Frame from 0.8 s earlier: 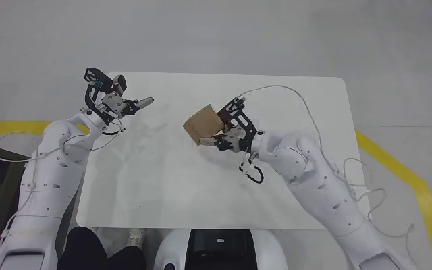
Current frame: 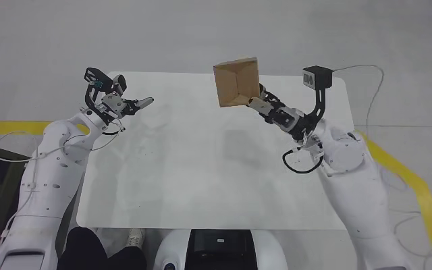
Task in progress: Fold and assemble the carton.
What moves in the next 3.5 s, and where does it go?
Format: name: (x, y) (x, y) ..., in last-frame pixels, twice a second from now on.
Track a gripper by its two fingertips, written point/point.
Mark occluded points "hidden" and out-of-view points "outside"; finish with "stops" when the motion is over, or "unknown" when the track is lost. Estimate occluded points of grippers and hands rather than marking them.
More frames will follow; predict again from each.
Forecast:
brown cardboard carton: (237, 82) (251, 84) (257, 93) (250, 113) (243, 134) (238, 147) stops
robot's right gripper: (250, 101)/(245, 90) (305, 97)/(270, 81) (241, 127)/(239, 113) (232, 155)/(248, 139) (234, 160)/(254, 144) (231, 162)/(254, 144) (240, 137)/(270, 116) (270, 107)/(304, 92)

